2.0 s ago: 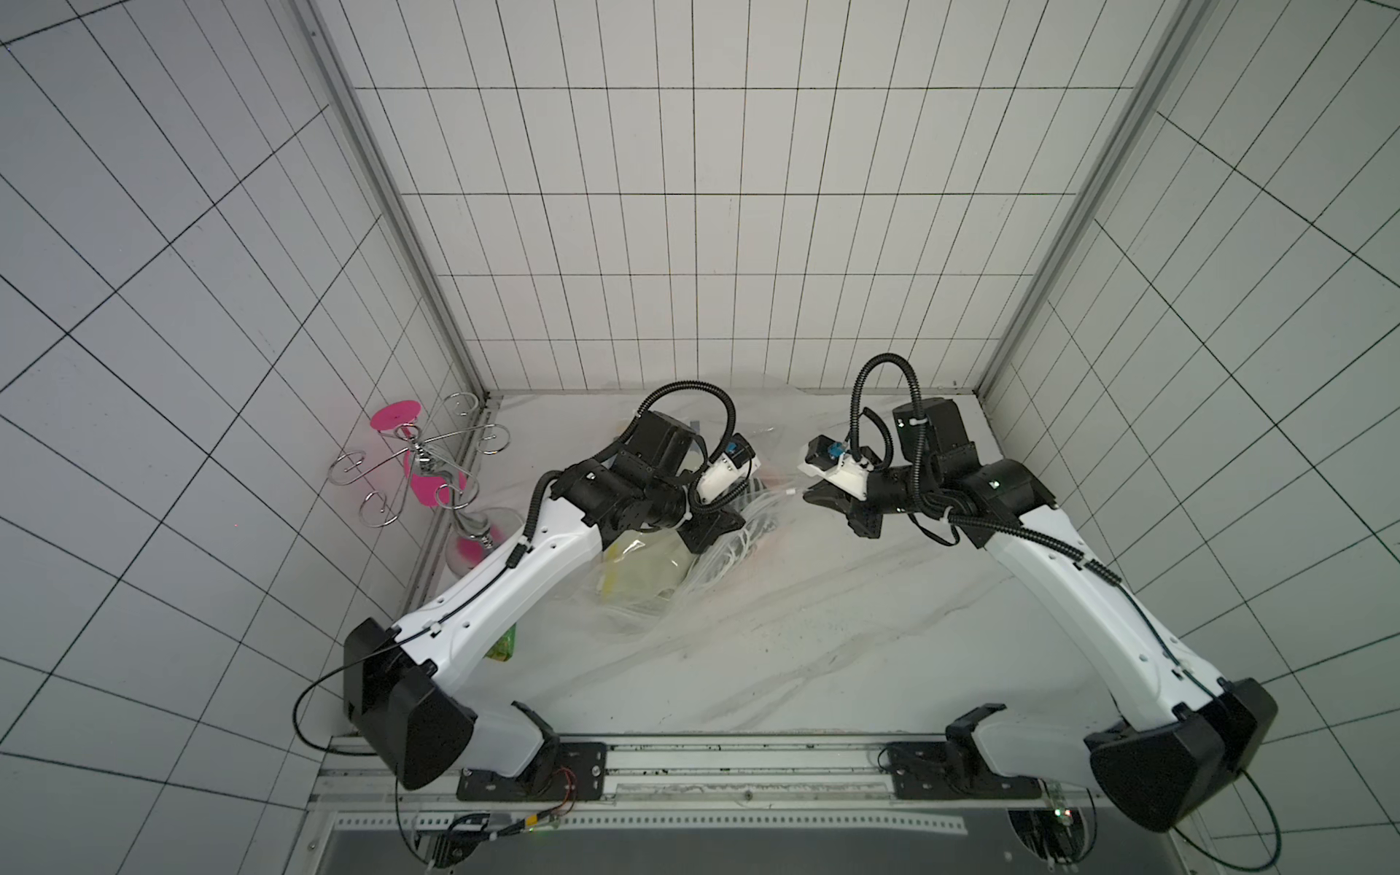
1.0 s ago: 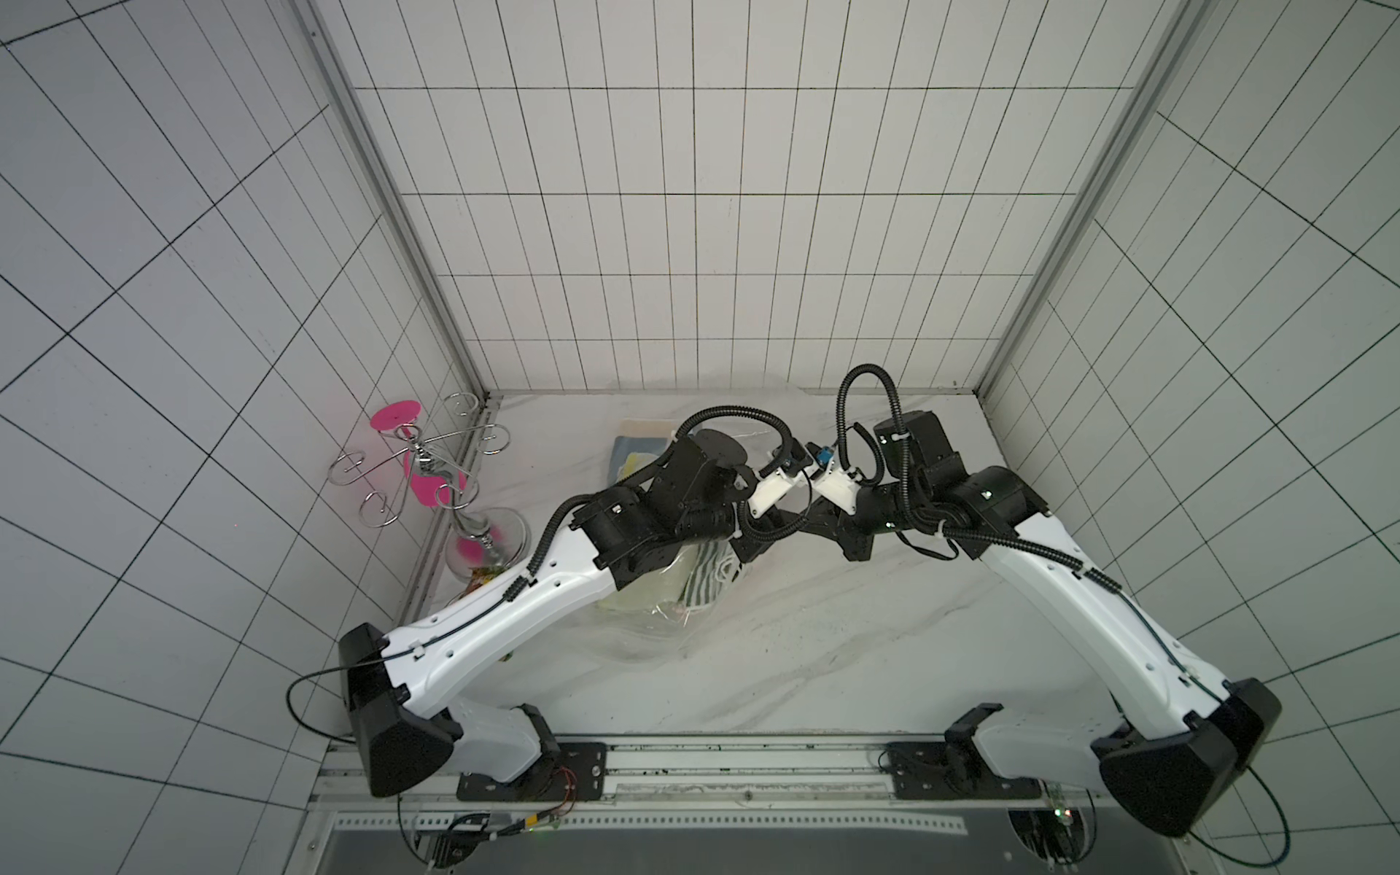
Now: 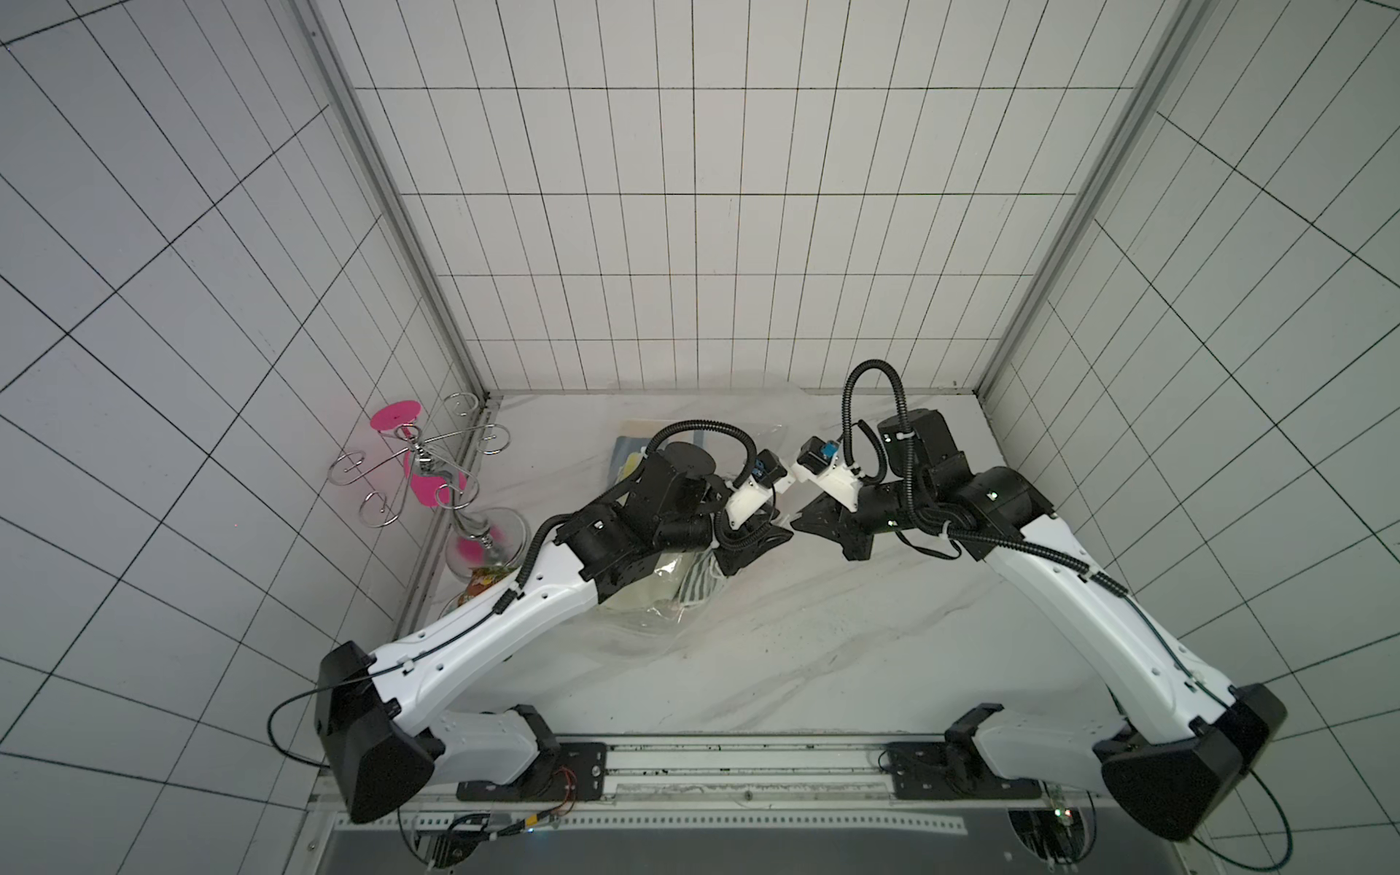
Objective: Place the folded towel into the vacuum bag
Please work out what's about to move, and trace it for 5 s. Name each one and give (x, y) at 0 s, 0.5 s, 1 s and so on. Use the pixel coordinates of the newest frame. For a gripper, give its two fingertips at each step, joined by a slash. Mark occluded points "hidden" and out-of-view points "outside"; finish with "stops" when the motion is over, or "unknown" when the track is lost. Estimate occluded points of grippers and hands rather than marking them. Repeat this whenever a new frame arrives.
clear plastic vacuum bag: (689, 523) (689, 523) (687, 529) (687, 529) (687, 529) (687, 529) (687, 529) (690, 533) (693, 538) (698, 544) (710, 550)
striped folded towel: (702, 551) (702, 551) (704, 562) (704, 560) (704, 560) (704, 560) (704, 560) (710, 564) (716, 569) (725, 574) (742, 575)
robot's left gripper: (778, 515)/(790, 535) (785, 517)/(787, 521) (777, 546)/(779, 550) (773, 544)/(774, 548) (775, 546)/(777, 550) (775, 547)/(776, 551) (775, 546)/(776, 550) (787, 560)/(789, 565) (791, 567)/(793, 571) (786, 572)/(789, 577) (785, 578)/(787, 583)
robot's right gripper: (792, 525)/(792, 524) (791, 525)/(792, 525) (787, 533)/(790, 513) (785, 552)/(789, 531) (787, 540)/(790, 518) (779, 544)/(780, 526) (776, 542)/(776, 541) (791, 555)/(791, 554) (800, 560)/(800, 559) (806, 562)/(806, 561) (838, 550)/(838, 550)

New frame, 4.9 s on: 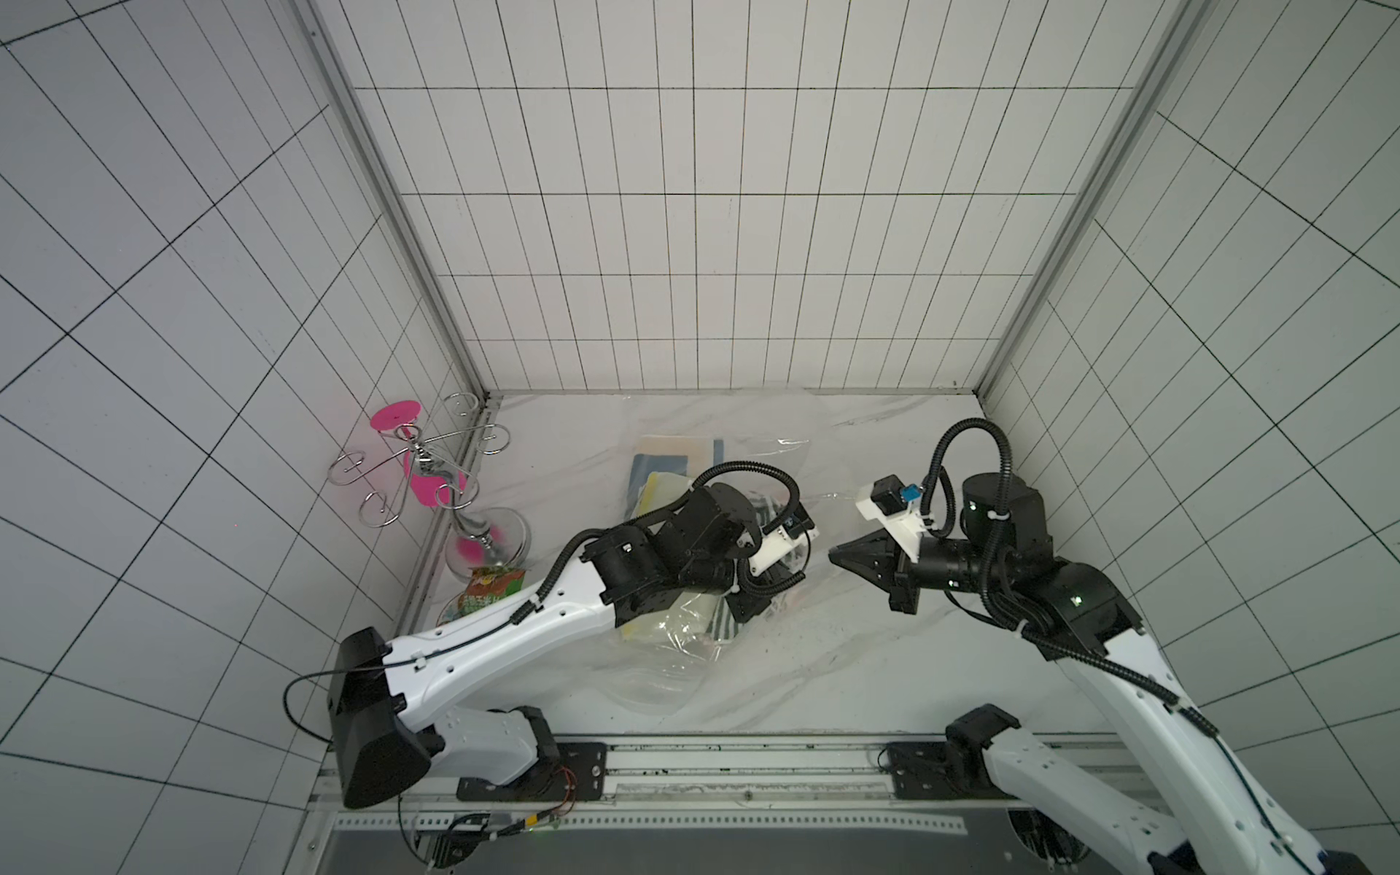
striped folded towel: (739, 575) (750, 573) (747, 577) (742, 577) (752, 570) (762, 562) stops
blue and beige folded towel: (672, 494) (680, 499) (680, 497) (680, 497) (689, 500) (695, 503) stops
robot's left gripper: (787, 577)/(789, 582) (776, 580)/(779, 584) (756, 599)/(758, 604) (765, 598)/(766, 603) (775, 586)/(778, 591) (772, 579)/(779, 592) (753, 571)/(772, 600) (776, 545)/(798, 571) (784, 547)/(795, 558) (785, 550)/(789, 555) (791, 567)/(794, 571)
robot's right gripper: (831, 553)/(831, 553) (837, 553)/(837, 552) (812, 605)/(821, 564) (784, 590)/(785, 582) (801, 571)/(801, 569) (808, 554)/(809, 553) stops

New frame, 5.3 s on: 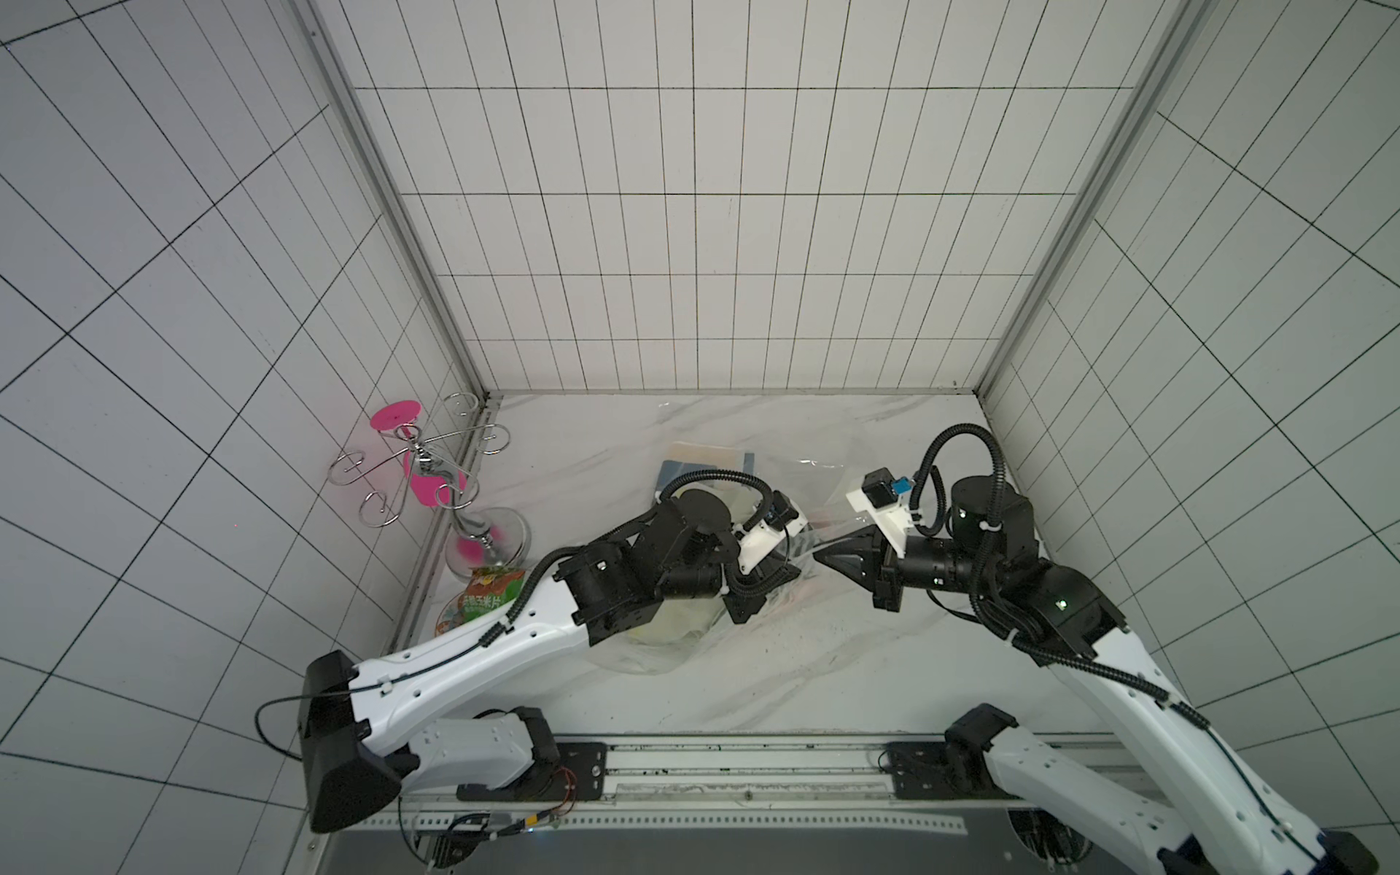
clear plastic vacuum bag: (728, 547) (735, 545) (742, 545) (746, 543) (746, 539) (747, 539) stops
robot's left gripper: (791, 568)/(794, 573) (785, 579)/(788, 584) (767, 589)/(770, 594) (742, 589)/(744, 594) (760, 585)/(762, 590) (761, 586)/(763, 591) (762, 595)/(764, 600) (762, 602)/(763, 607) (757, 614)/(758, 619) (759, 621)/(760, 627) (753, 580)/(755, 586)
robot's right gripper: (815, 550)/(816, 549) (828, 543)/(828, 542) (851, 526)/(851, 525) (842, 553)/(857, 524) (791, 549)/(813, 513) (784, 593)/(798, 547) (786, 571)/(789, 512) (787, 595)/(782, 546) (787, 607)/(784, 572) (797, 616)/(797, 578) (870, 582)/(900, 528)

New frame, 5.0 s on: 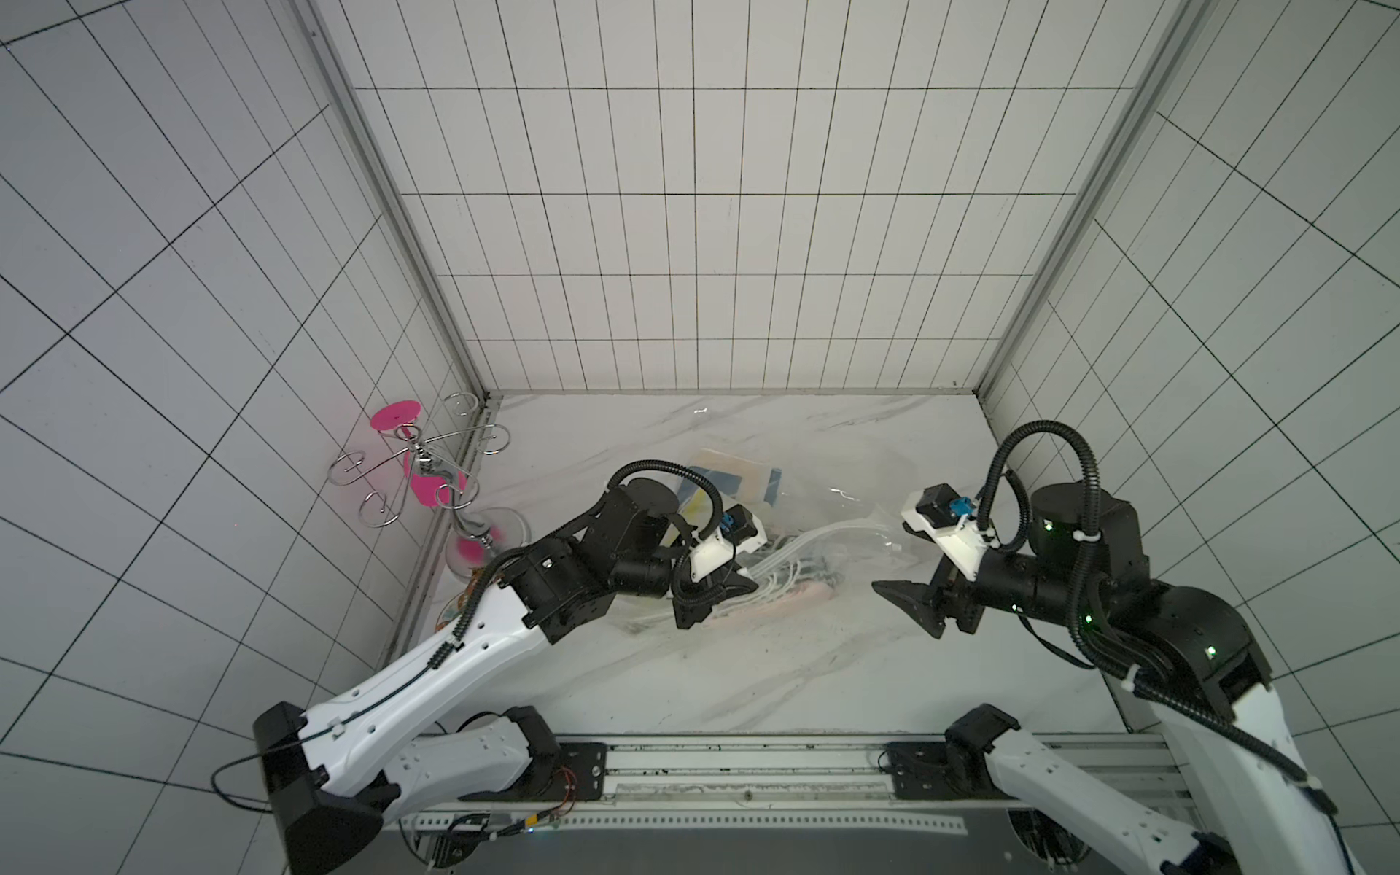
clear plastic vacuum bag: (757, 542) (755, 540) (760, 536) (781, 531) (807, 523) (808, 516) (805, 516) (805, 514) (806, 514) (812, 511) (838, 497)
striped folded towel: (785, 571) (785, 569) (788, 562) (814, 546) (843, 525) (835, 521) (829, 523) (827, 523) (827, 519) (831, 512) (849, 490)
pale yellow folded towel: (698, 549) (698, 549) (703, 546) (733, 546) (772, 543) (773, 538) (770, 536) (770, 534) (769, 531) (773, 526) (796, 515)
blue and beige folded towel: (717, 503) (717, 503) (722, 503) (743, 502) (772, 497) (779, 492) (779, 492) (779, 492) (779, 488) (781, 486) (804, 479)
robot's left gripper: (754, 580)/(755, 586) (756, 587)/(758, 592) (751, 574)/(754, 579) (712, 592)/(715, 598) (672, 595)/(683, 611) (798, 525)/(821, 556) (787, 503)/(811, 530) (780, 514)/(785, 519) (774, 538)/(777, 542) (757, 547)/(760, 550) (754, 543)/(756, 546)
robot's right gripper: (870, 582)/(900, 528) (822, 541)/(824, 534) (857, 529)/(858, 528) (896, 489)/(897, 488) (930, 429)/(931, 429) (914, 439)/(915, 439) (910, 444)/(911, 444) (907, 445)/(908, 445) (908, 451)/(908, 451) (917, 448)/(918, 448) (945, 394)/(945, 395)

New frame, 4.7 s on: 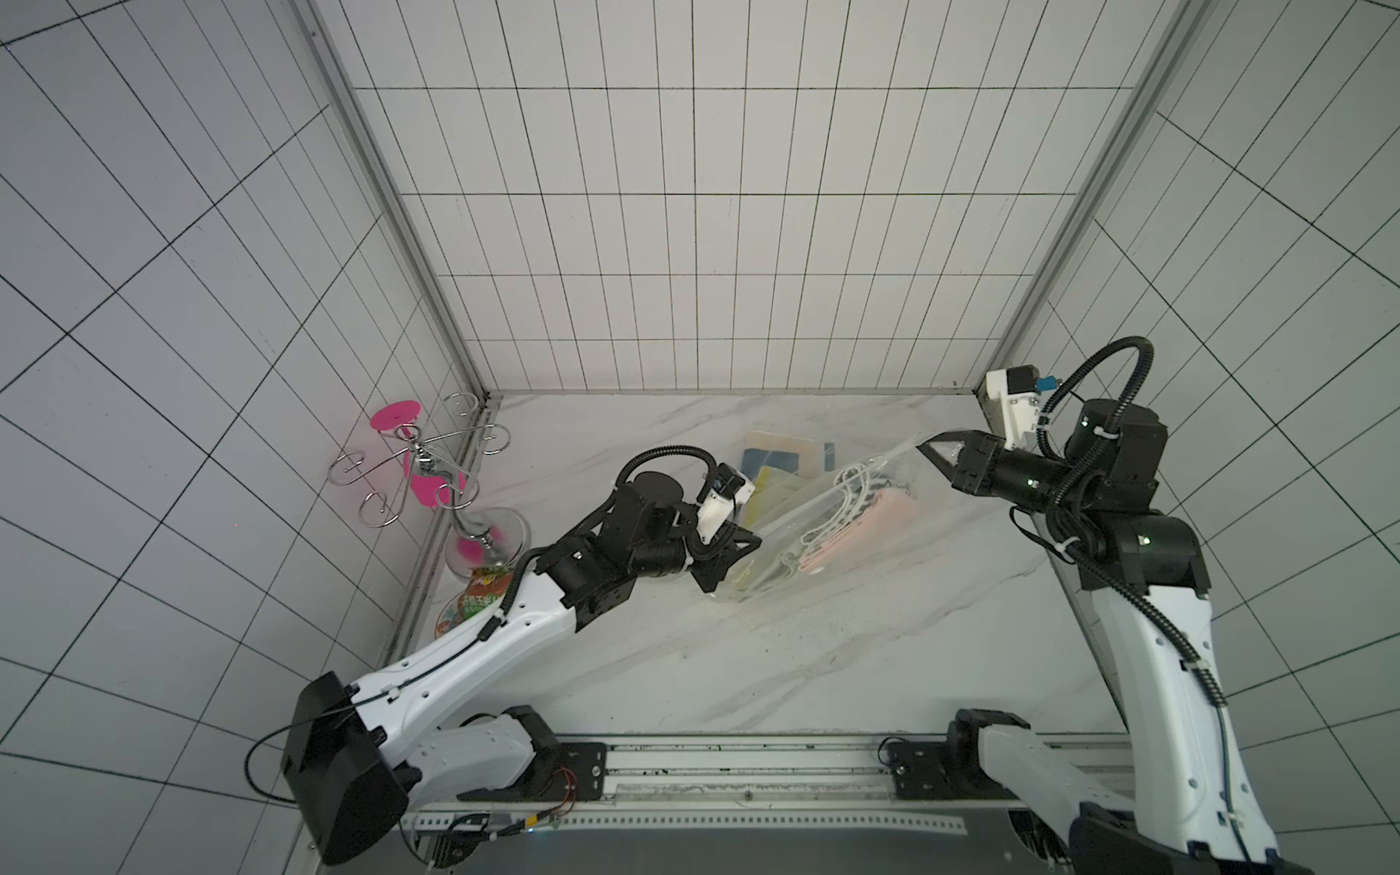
clear plastic vacuum bag: (816, 510) (852, 488) (872, 480) (906, 459) (895, 490) (925, 540) (888, 534) (850, 528) (821, 523) stops
striped folded towel: (833, 510) (859, 477) (873, 465) (895, 444) (879, 497) (960, 558) (931, 547) (901, 536) (874, 524) stops
pale yellow folded towel: (777, 525) (809, 509) (825, 502) (844, 486) (857, 514) (879, 542) (843, 534) (806, 525) (777, 517) stops
blue and beige folded towel: (783, 486) (818, 475) (835, 471) (855, 466) (873, 481) (877, 494) (830, 487) (782, 480) (744, 475) stops
robot's left gripper: (752, 541)/(755, 544) (755, 542)/(758, 545) (752, 548)/(755, 551) (728, 577)/(735, 583) (679, 528)/(694, 537) (734, 489)/(749, 495) (833, 517)/(849, 525) (701, 481)/(721, 484) (645, 468)/(673, 470) (507, 494)/(549, 483) (522, 502)/(572, 491)
robot's right gripper: (923, 435)/(923, 435) (958, 379)/(959, 379) (972, 373)/(973, 373) (1016, 345)/(1017, 345) (962, 380)/(968, 382) (971, 430)/(1006, 449) (927, 516)/(957, 537) (809, 492)/(837, 500) (776, 461)/(816, 474) (910, 472)/(966, 482) (902, 502)/(955, 510)

